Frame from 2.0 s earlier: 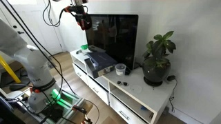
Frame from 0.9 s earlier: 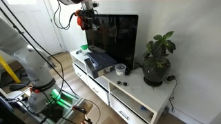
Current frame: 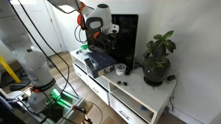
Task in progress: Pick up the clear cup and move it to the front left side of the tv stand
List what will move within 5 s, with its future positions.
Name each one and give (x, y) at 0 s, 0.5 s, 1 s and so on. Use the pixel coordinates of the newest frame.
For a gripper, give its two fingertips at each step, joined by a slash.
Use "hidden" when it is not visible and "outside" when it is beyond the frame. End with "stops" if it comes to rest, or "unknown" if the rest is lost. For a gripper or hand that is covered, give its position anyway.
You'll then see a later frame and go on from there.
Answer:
clear plastic cup: (121, 70) (121, 70) (121, 70) (121, 70) (121, 70) (121, 70) (120, 70) (120, 69) (120, 69) (119, 68) (118, 65)
gripper: (114, 50)/(108, 46) (118, 54)/(112, 49) (120, 58)/(115, 53) (123, 63)/(118, 57) (125, 64)/(119, 59) (124, 67)/(119, 61) (125, 70)/(120, 65) (126, 71)/(121, 66) (124, 71)/(122, 68) (123, 71)/(123, 70) (123, 66)/(123, 66)

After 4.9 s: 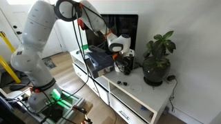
clear plastic cup: (119, 66) (112, 57) (99, 46) (95, 44) (87, 41) (80, 40) (79, 41) (78, 41) (79, 44) (80, 46) (82, 49)
gripper: (123, 68)/(123, 67) (117, 55)/(117, 55) (102, 42)/(102, 42) (101, 41)/(100, 41) (91, 38)/(90, 38) (82, 35)/(82, 35) (82, 36)/(82, 36) (80, 36)/(80, 36) (80, 41)/(80, 41) (81, 44)/(81, 44) (83, 48)/(83, 48)

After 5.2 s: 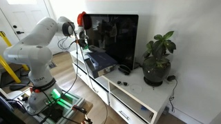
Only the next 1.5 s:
gripper: (84, 49)/(83, 49) (85, 51)/(85, 51) (86, 51)/(84, 50) (84, 46)/(80, 45)

